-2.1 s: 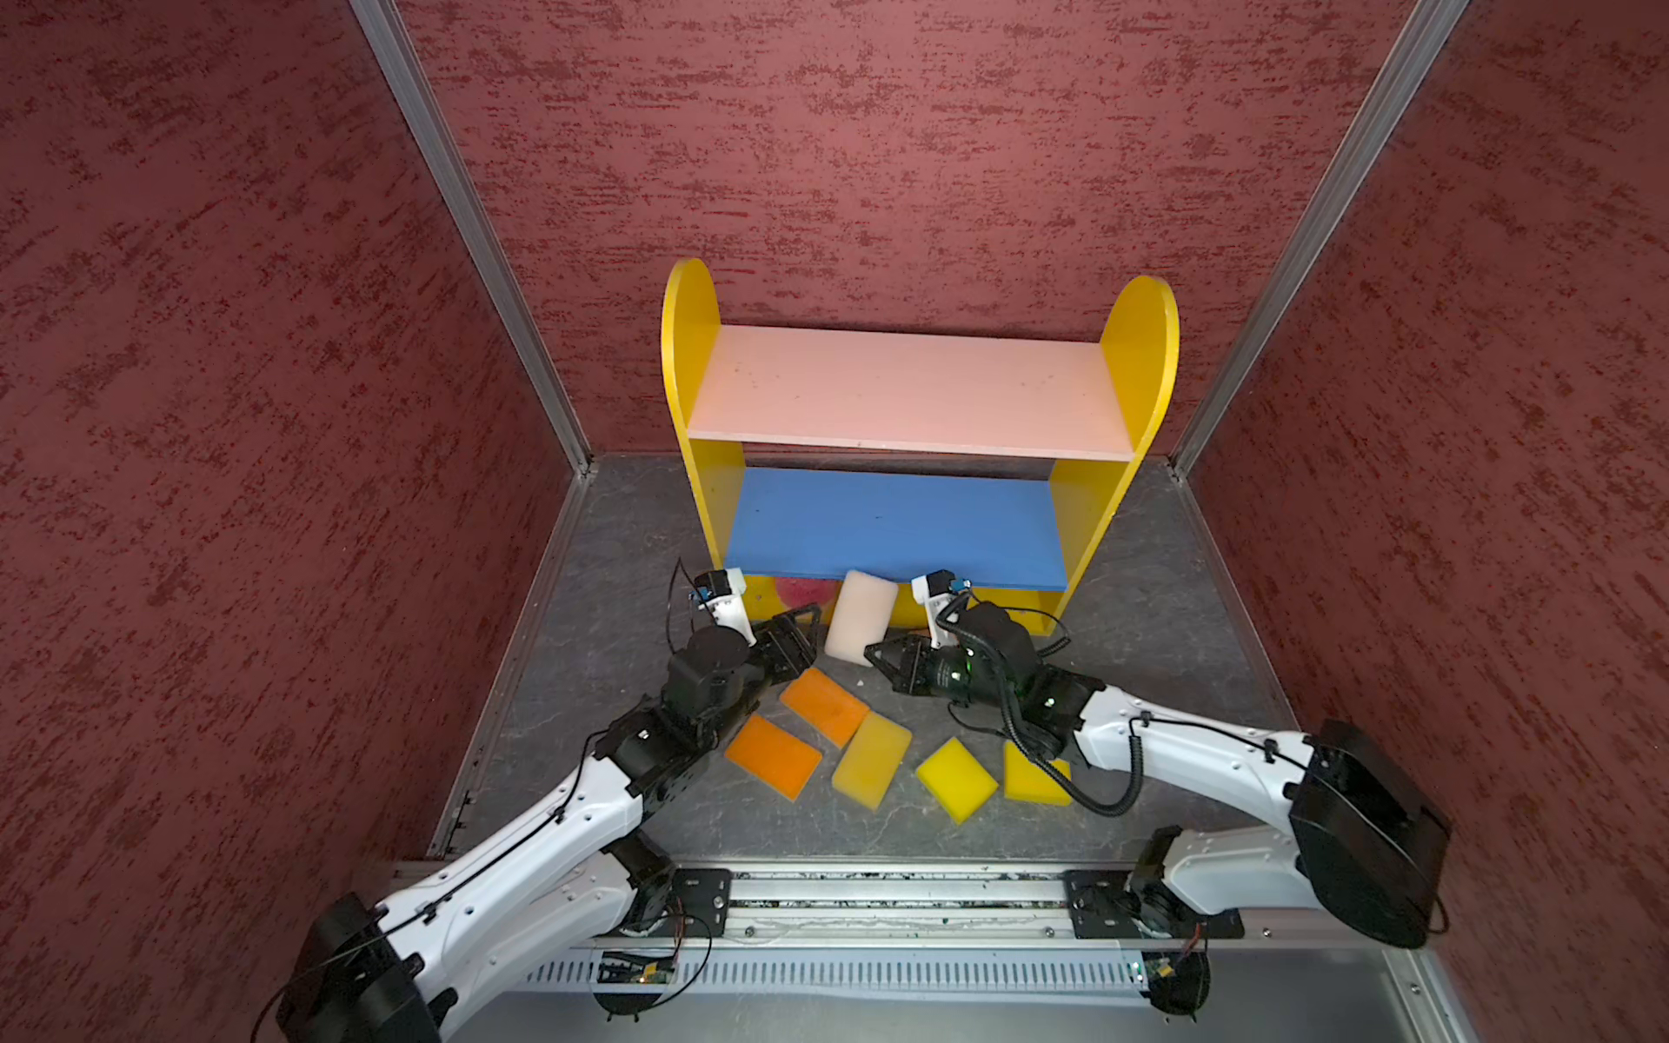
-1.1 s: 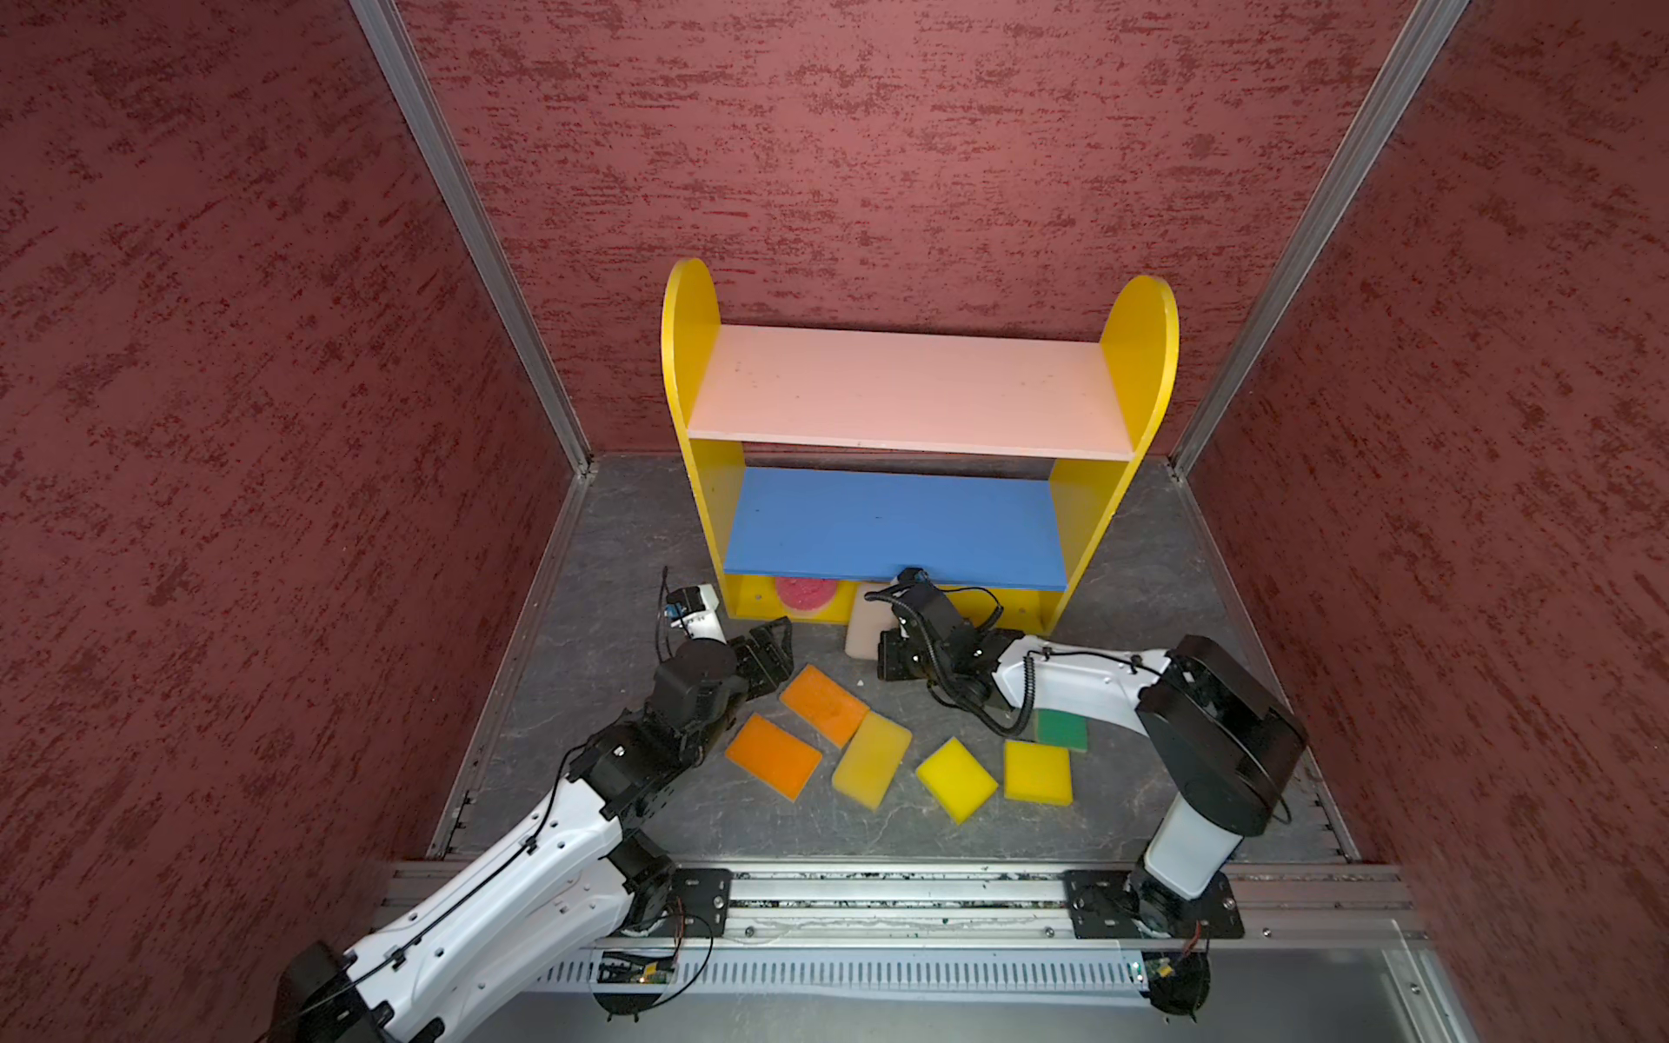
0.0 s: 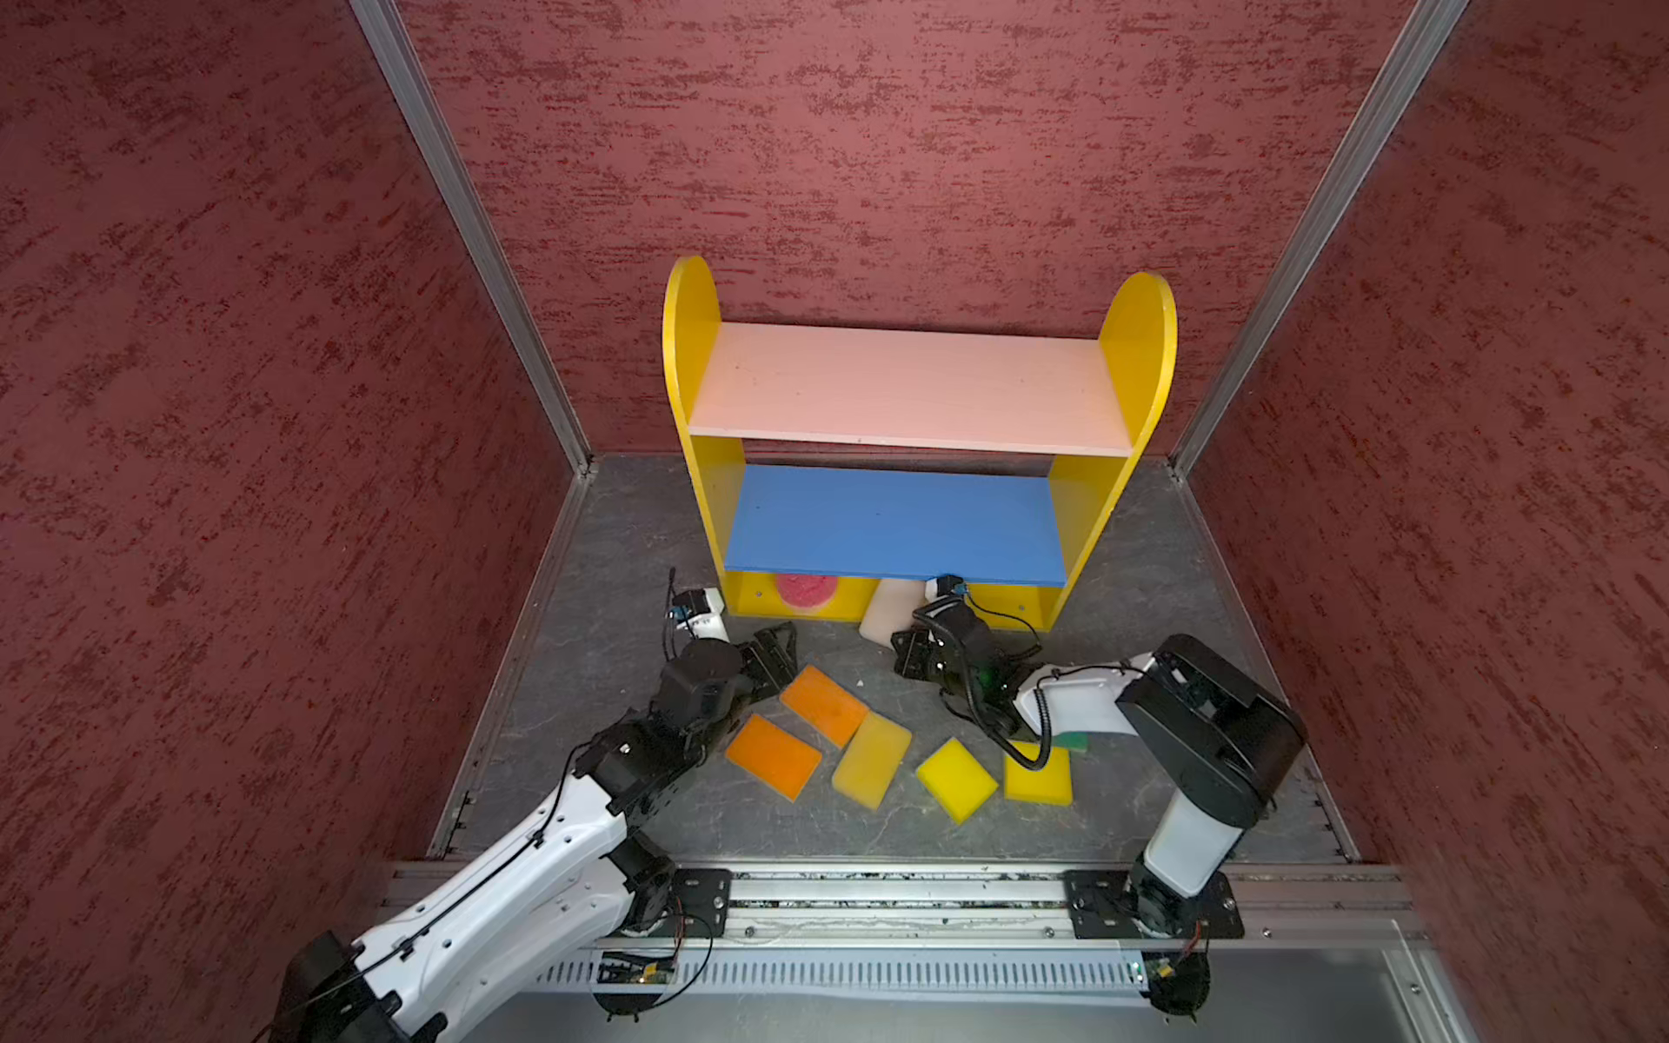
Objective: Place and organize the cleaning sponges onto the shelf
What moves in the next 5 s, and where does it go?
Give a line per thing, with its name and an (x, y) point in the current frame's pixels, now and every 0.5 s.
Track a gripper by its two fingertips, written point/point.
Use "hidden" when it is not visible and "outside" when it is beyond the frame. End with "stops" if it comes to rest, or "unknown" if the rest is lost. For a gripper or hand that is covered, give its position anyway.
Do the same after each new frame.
robot's right gripper: (892, 638)/(894, 639) (882, 631)/(884, 632) (885, 614)/(889, 619) (884, 614)/(896, 630) (900, 628)/(911, 642) (909, 645)/(909, 645) (911, 625)/(911, 625) (909, 618)/(909, 618) (933, 641)/(933, 641) (913, 629)/(913, 629) (904, 623)/(904, 623)

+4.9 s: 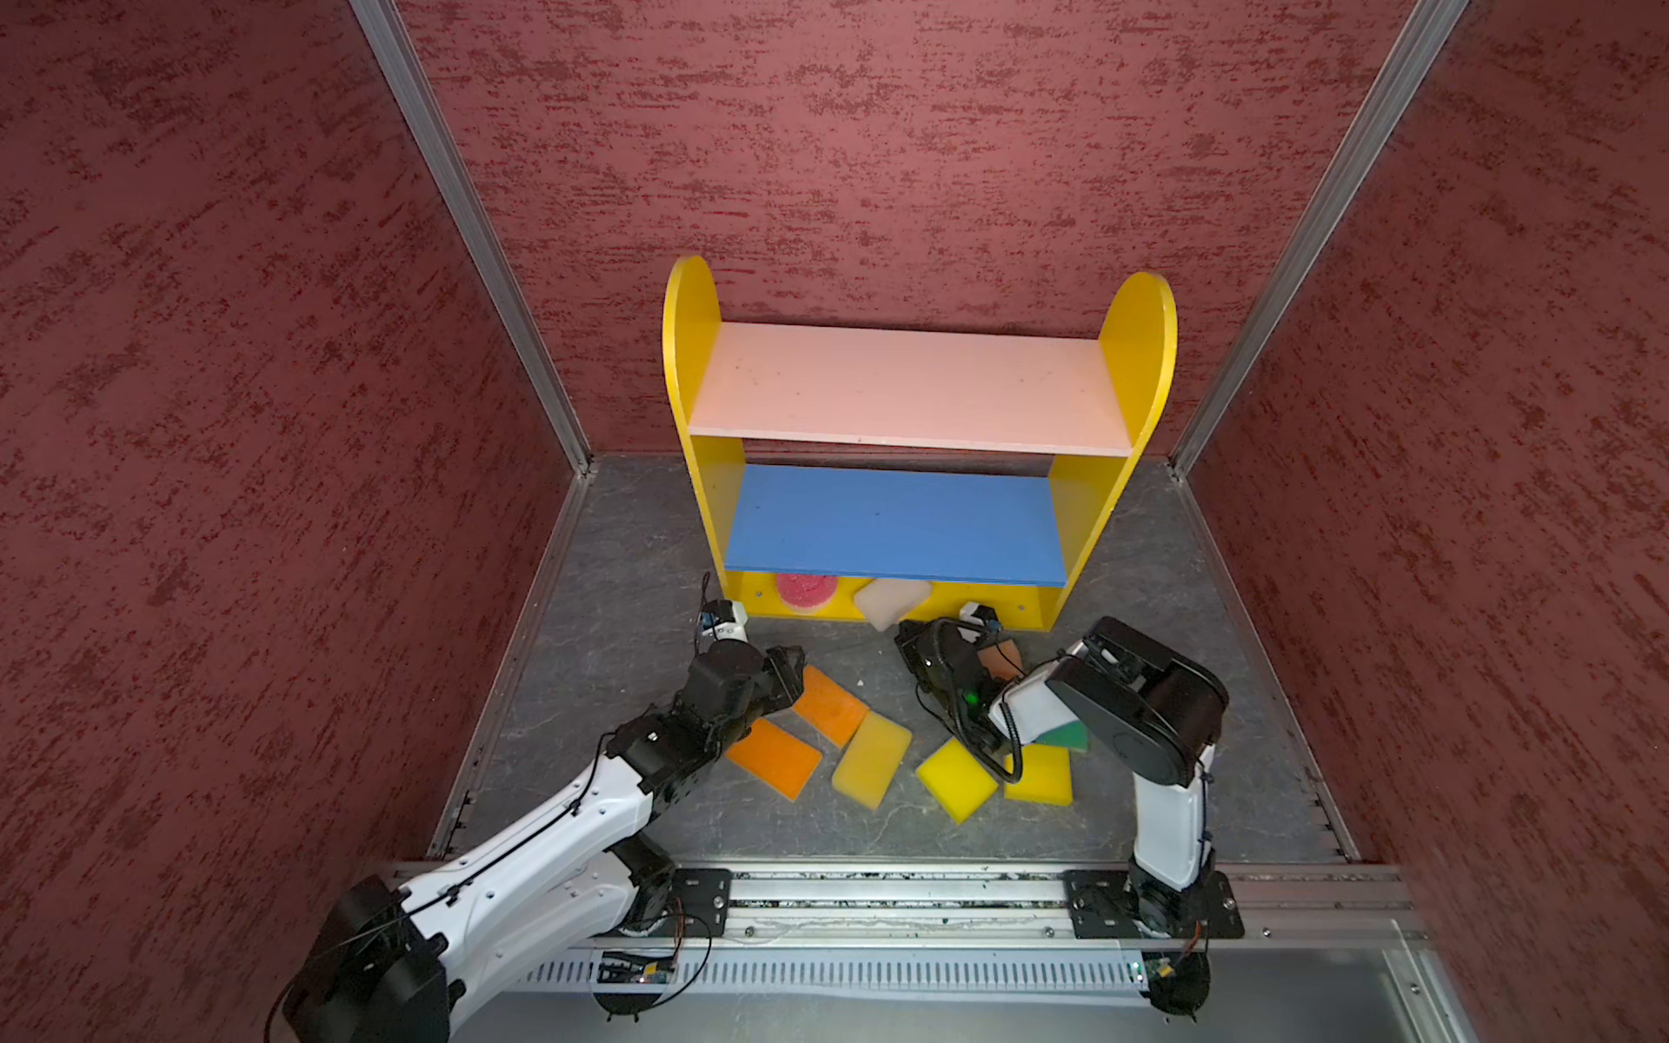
robot's left gripper: (773, 663)/(803, 652) (778, 663)/(804, 654) (776, 664)/(806, 654) (776, 662)/(806, 652) (775, 663)/(806, 652) (805, 673)/(830, 667) (839, 651)/(863, 646) (836, 653)/(860, 648) (831, 657)/(854, 653) stops
robot's right gripper: (905, 624)/(905, 624) (903, 622)/(903, 622) (892, 616)/(896, 621) (881, 624)/(888, 632) (898, 629)/(903, 636) (895, 617)/(902, 624) (883, 624)/(895, 634) (873, 616)/(883, 625) (876, 605)/(885, 615) (873, 603)/(882, 614) (885, 619)/(885, 619)

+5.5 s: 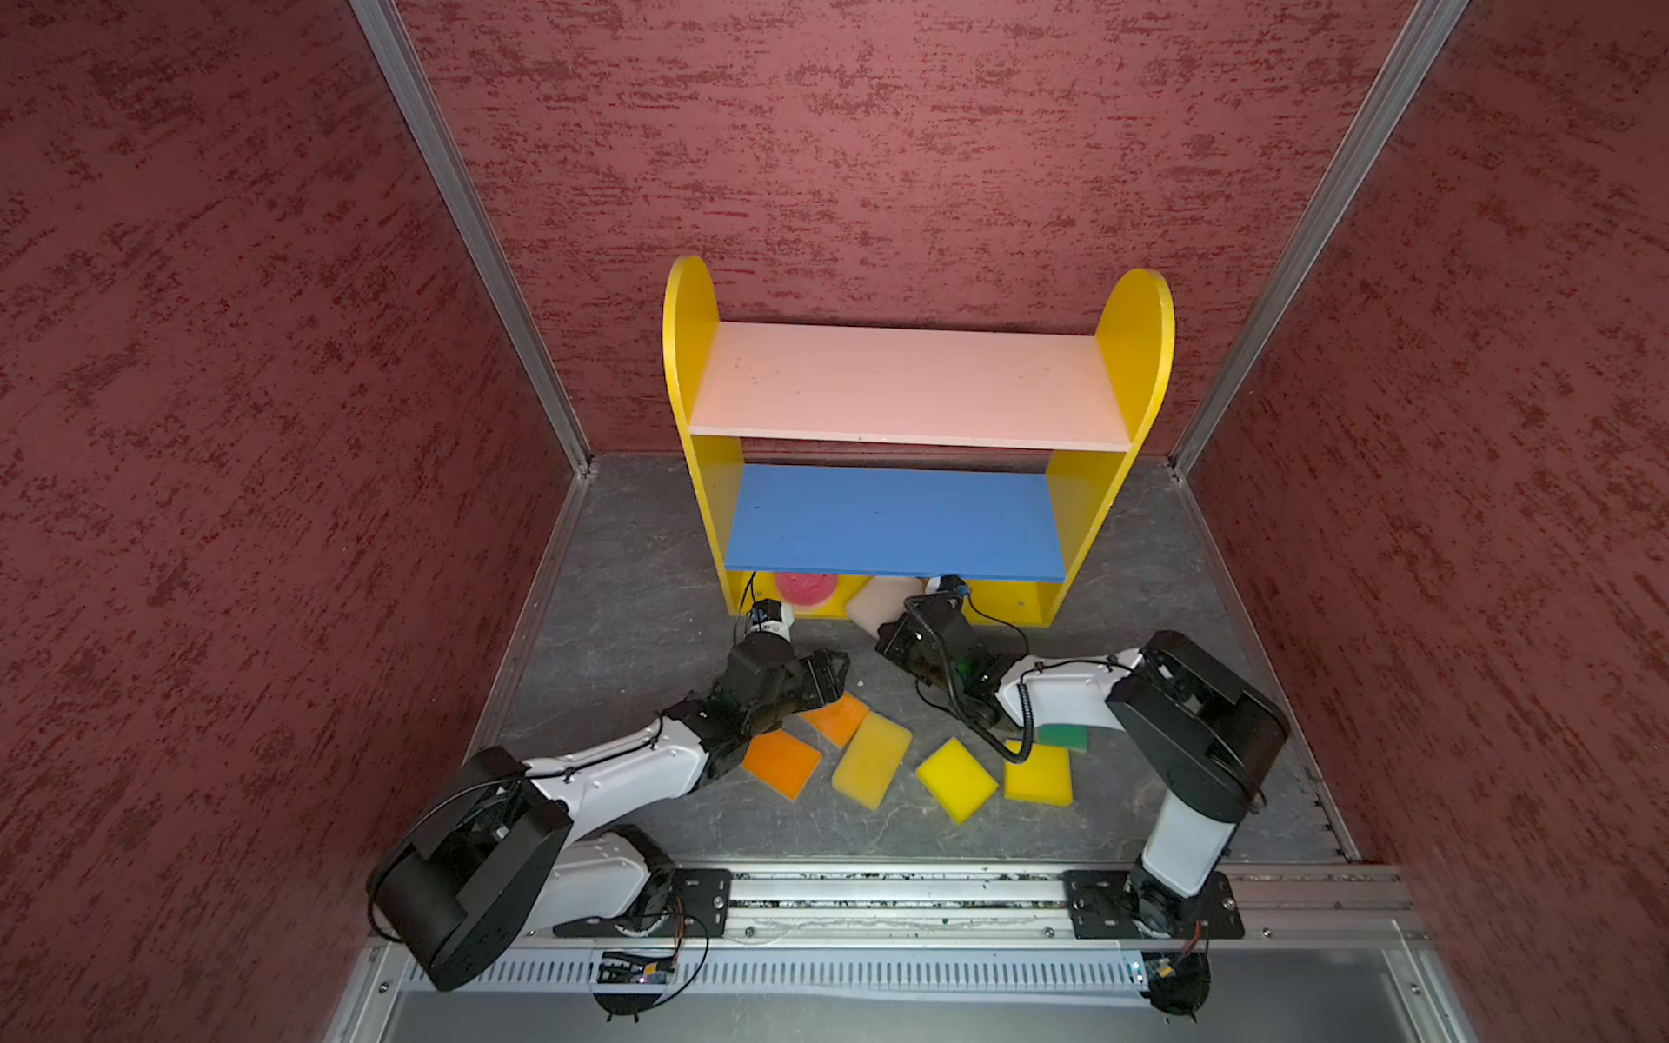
robot's left gripper: (809, 668)/(848, 659) (823, 647)/(851, 639) (831, 644)/(857, 635) (836, 635)/(852, 630) (839, 646)/(851, 642) (844, 650)/(861, 645) (843, 653)/(861, 647) (853, 632)/(870, 627) (850, 635)/(867, 630) (847, 645)/(864, 639) (851, 651)/(864, 647)
robot's right gripper: (880, 630)/(880, 630) (882, 640)/(882, 640) (876, 642)/(876, 642) (873, 649)/(873, 649) (868, 646)/(880, 648) (891, 654)/(906, 659) (880, 651)/(886, 653) (882, 641)/(882, 641) (893, 629)/(896, 630) (898, 647)/(906, 650) (897, 654)/(904, 657)

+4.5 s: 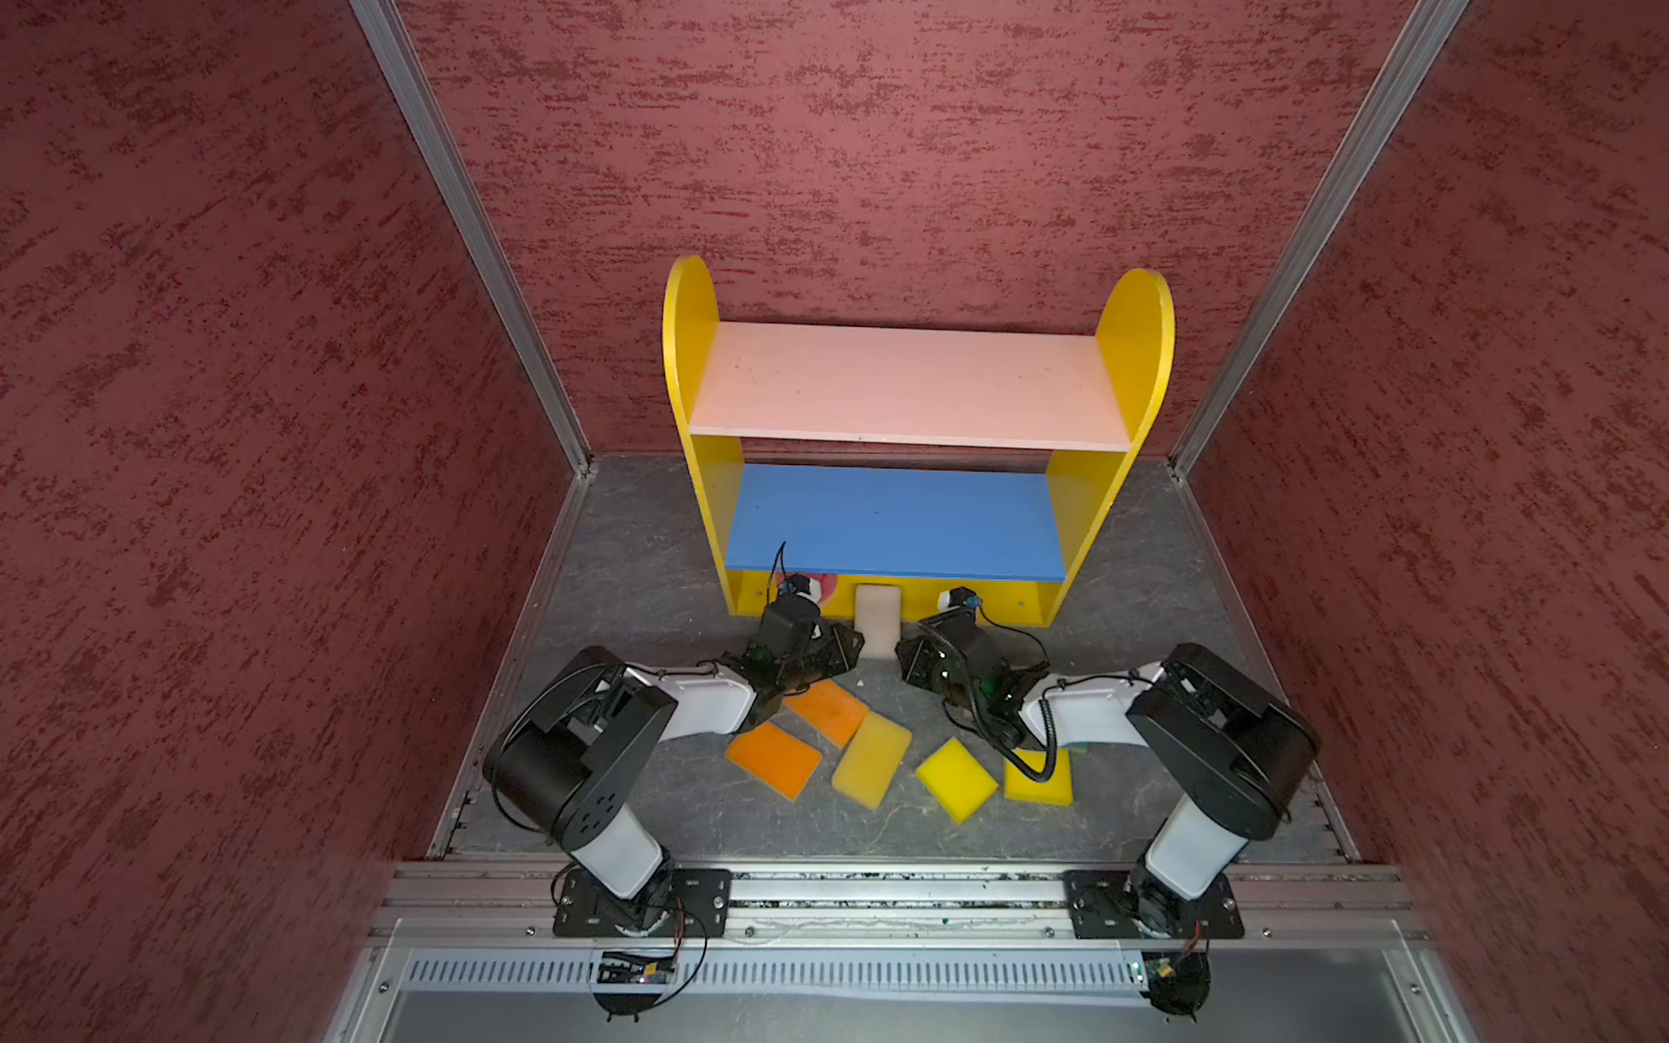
beige sponge: (876, 621) (876, 619) (875, 610) (874, 605) (874, 605) (874, 605) (874, 597) (874, 591) stops
robot's left gripper: (847, 645)/(864, 639) (851, 651)/(864, 647) (857, 636)/(867, 632) (856, 637)/(871, 632) (856, 630)/(874, 623) (829, 625)/(843, 621) (787, 661)/(803, 656) (780, 667)/(797, 661) stops
robot's right gripper: (898, 647)/(906, 650) (897, 654)/(904, 657) (893, 639)/(896, 640) (894, 628)/(899, 630) (897, 637)/(908, 642) (883, 649)/(883, 649) (873, 631)/(873, 631) stops

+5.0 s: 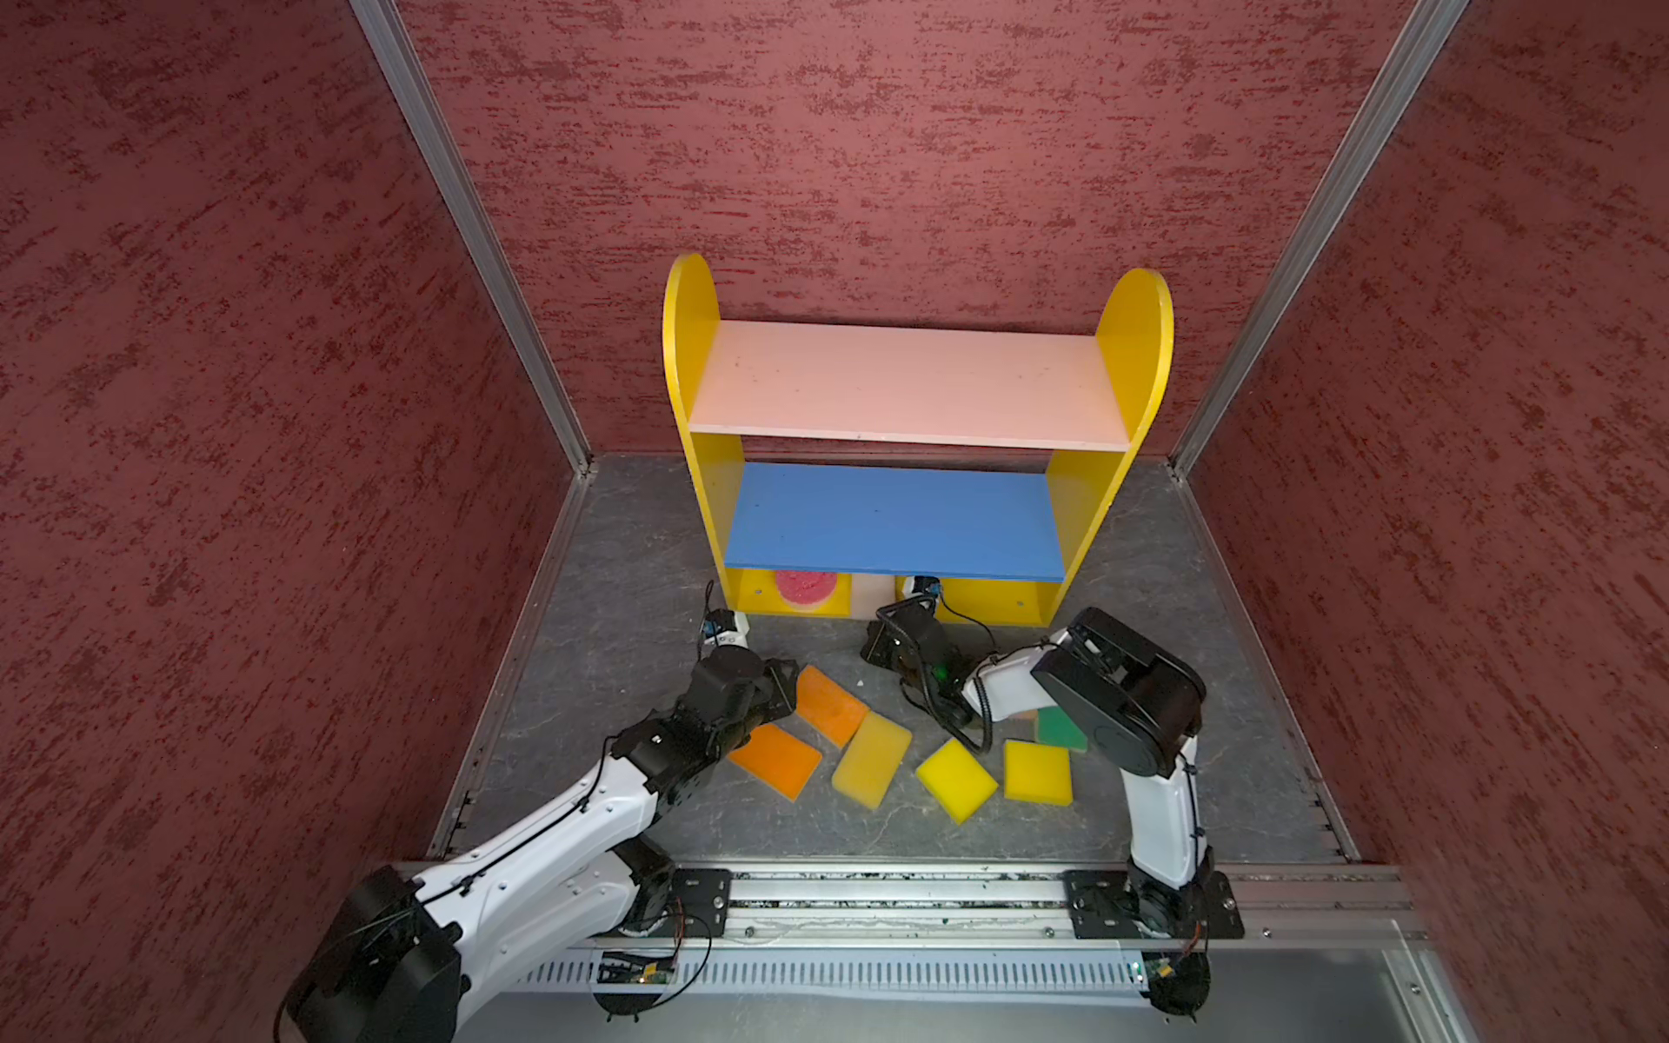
robot's left gripper: (779, 673)/(797, 666) (779, 675)/(797, 668) (777, 678)/(795, 671) (775, 680)/(794, 674) (776, 682)/(794, 675) (811, 672)/(812, 672) (862, 637)/(863, 637) (886, 626)/(886, 626) (882, 628)/(883, 628) (890, 632)/(890, 632) (827, 644)/(831, 643)
robot's right gripper: (870, 626)/(870, 626) (866, 620)/(866, 620) (863, 618)/(863, 618) (873, 619)/(873, 619) (893, 623)/(893, 623) (930, 630)/(930, 630) (968, 672)/(968, 672) (978, 675)/(978, 675) (984, 675)/(984, 675) (969, 660)/(969, 660) (894, 660)/(894, 660)

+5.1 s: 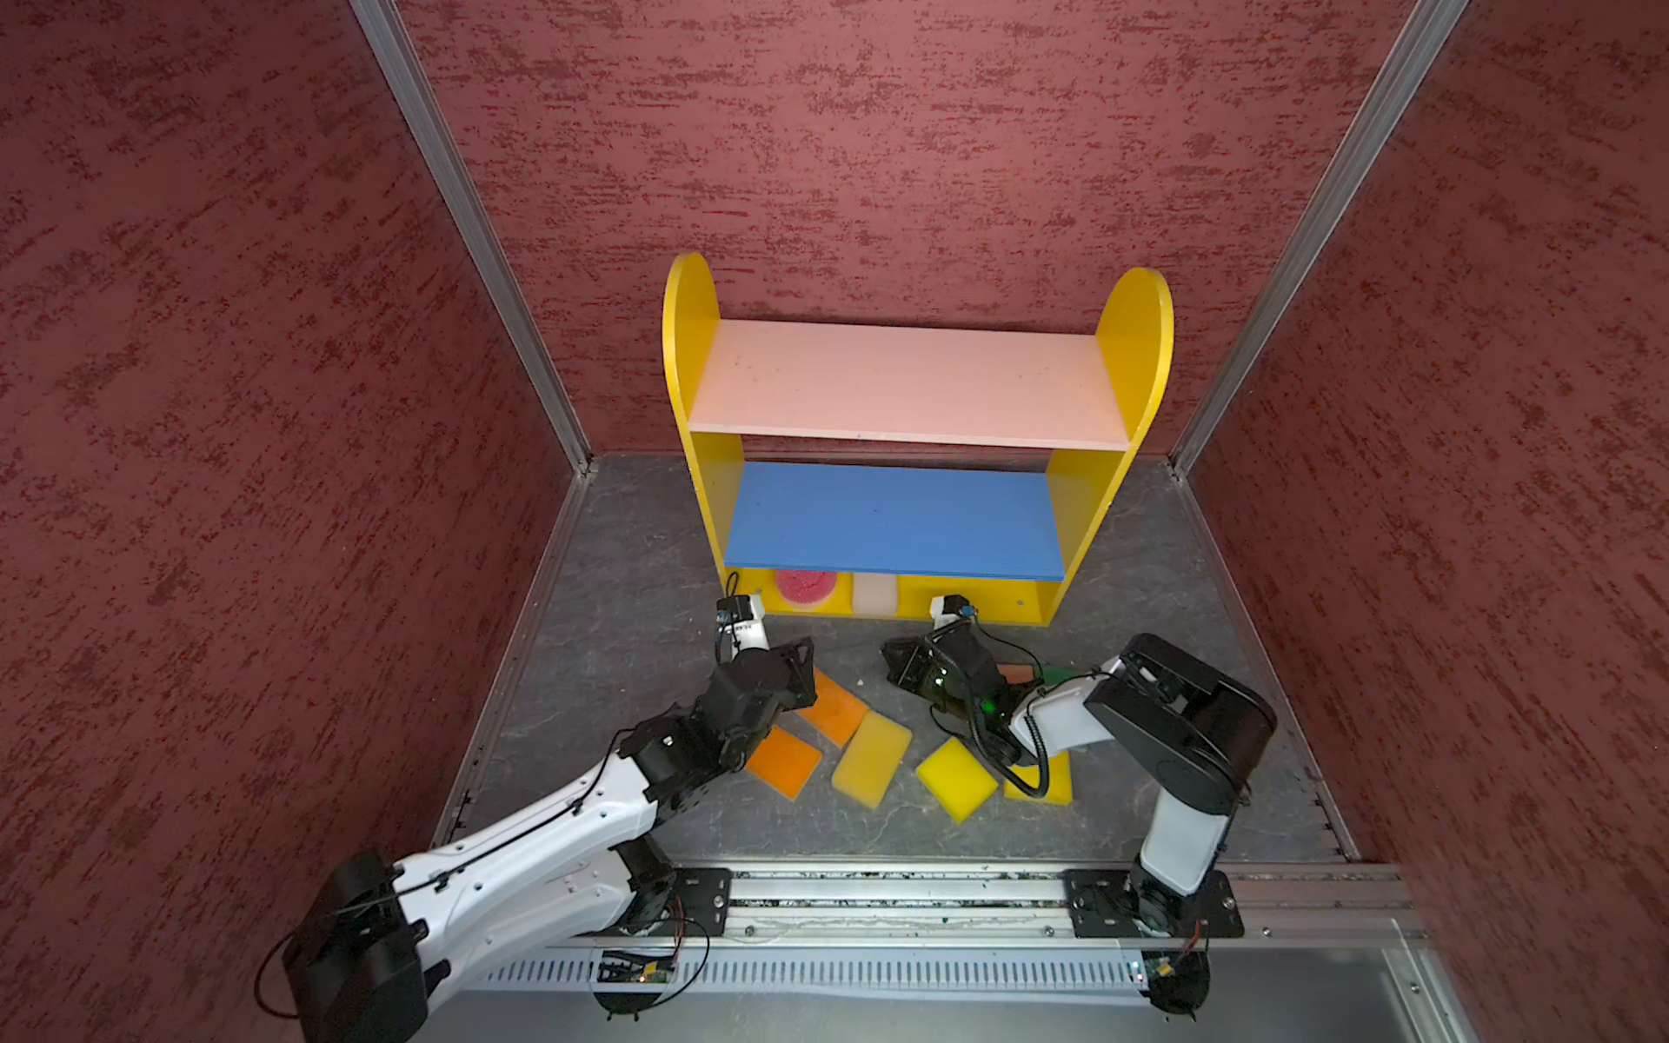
robot's left gripper: (793, 648)/(811, 644) (729, 682)/(774, 665) (696, 701)/(742, 678) (693, 705)/(738, 681) (695, 707)/(740, 683) (696, 707)/(741, 683) (704, 707)/(749, 684) (716, 698)/(761, 677) stops
robot's right gripper: (884, 649)/(884, 649) (872, 621)/(872, 621) (864, 617)/(864, 617) (867, 616)/(867, 616) (870, 614)/(870, 614) (874, 608)/(874, 608) (899, 621)/(899, 621) (908, 636)/(913, 639) (898, 617)/(908, 622) stops

